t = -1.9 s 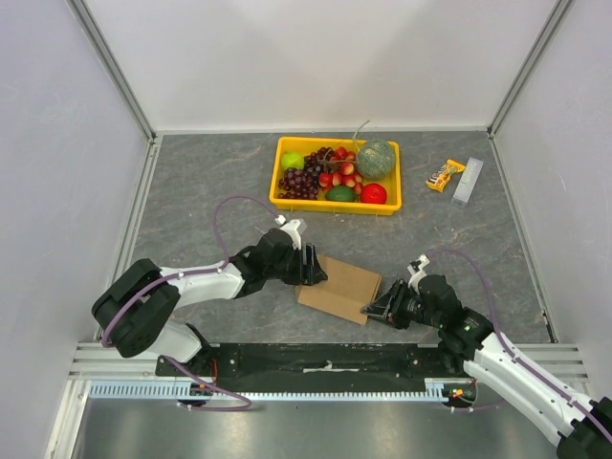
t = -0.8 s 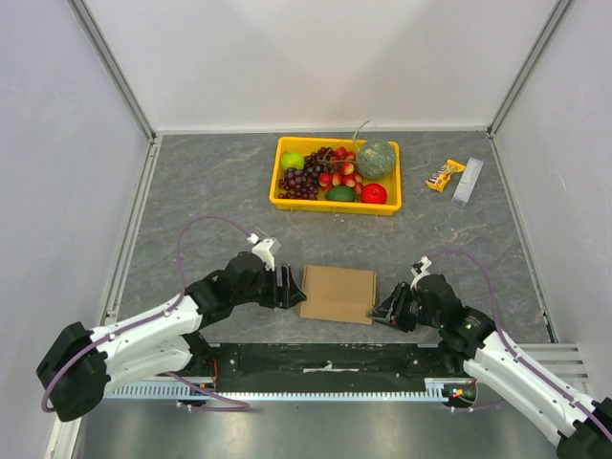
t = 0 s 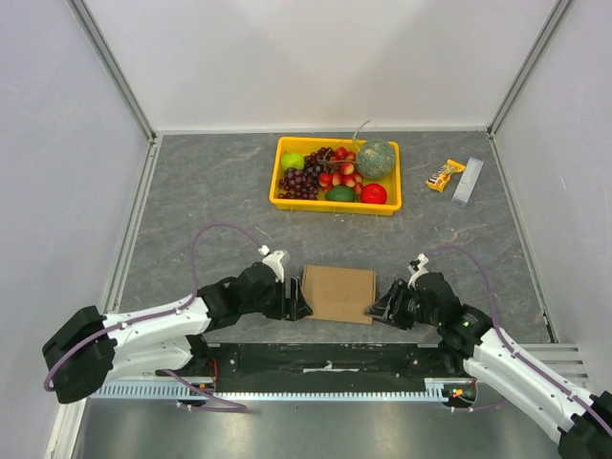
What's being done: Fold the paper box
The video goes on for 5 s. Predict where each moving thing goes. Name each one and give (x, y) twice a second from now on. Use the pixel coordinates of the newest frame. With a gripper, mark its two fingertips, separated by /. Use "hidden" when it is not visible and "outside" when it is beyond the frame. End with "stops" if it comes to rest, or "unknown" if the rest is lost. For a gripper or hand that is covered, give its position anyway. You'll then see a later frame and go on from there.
robot's left gripper: (292, 308)/(311, 311) (297, 300)/(318, 303) (302, 302)/(322, 306) (305, 305)/(321, 307) (305, 305)/(321, 308) (303, 309)/(323, 312) (299, 315)/(321, 318) (298, 316)/(320, 319) (299, 316)/(321, 319) (310, 297)/(333, 299) (298, 299)/(322, 302)

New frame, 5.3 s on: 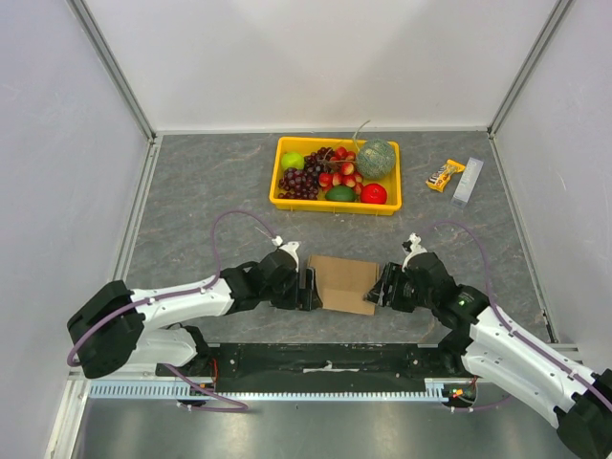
robot's left gripper: (296, 302)/(320, 304) (300, 298)/(322, 300) (299, 297)/(321, 299) (297, 293)/(319, 295) (306, 288)/(320, 291) (305, 291)/(316, 293) (302, 290)/(316, 293) (299, 291)/(314, 295) (295, 294)/(309, 297) (297, 290)/(312, 293) (301, 288)/(316, 291)
robot's right gripper: (365, 298)/(380, 301) (369, 300)/(382, 301) (369, 304)/(380, 305) (367, 303)/(377, 304) (365, 304)/(373, 304) (367, 302)/(379, 303) (366, 260)/(370, 259) (353, 242)/(356, 242) (352, 246)/(354, 246) (350, 256)/(351, 256) (349, 264)/(350, 263)

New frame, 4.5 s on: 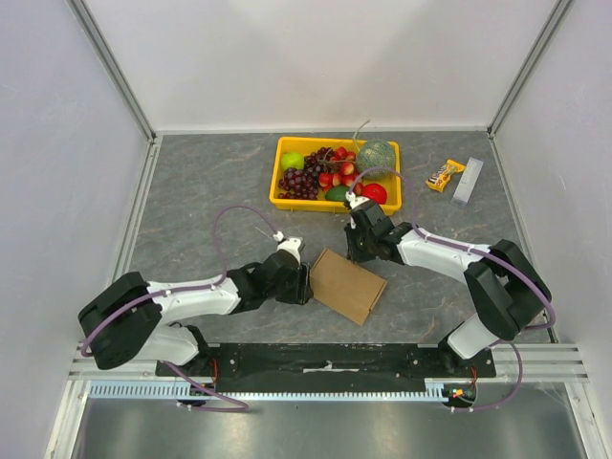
robot's left gripper: (297, 290)/(312, 293) (301, 288)/(316, 291) (302, 287)/(316, 290) (297, 292)/(297, 292) (312, 277)/(312, 277) (312, 275)/(312, 275) (302, 314)/(302, 314) (326, 328)/(326, 328) (329, 329)/(329, 329) (304, 310)/(304, 310) (315, 291)/(315, 291)
robot's right gripper: (349, 256)/(351, 256) (349, 264)/(350, 263) (353, 268)/(354, 268) (356, 265)/(356, 265) (350, 273)/(350, 273) (352, 270)/(352, 270) (373, 292)/(373, 292) (368, 316)/(368, 316) (366, 315)/(366, 315) (369, 285)/(369, 285) (354, 287)/(354, 287)

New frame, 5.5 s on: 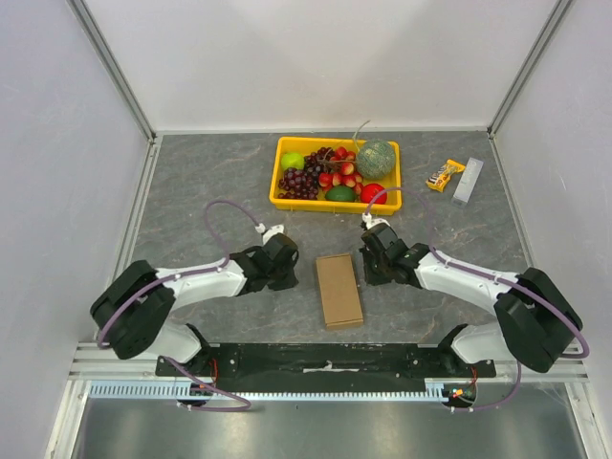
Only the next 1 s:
robot's left gripper: (296, 282)/(296, 282) (256, 266)/(279, 263) (235, 271)/(261, 267)
robot's right gripper: (367, 278)/(367, 278) (379, 255)/(400, 255) (396, 243)/(425, 246)

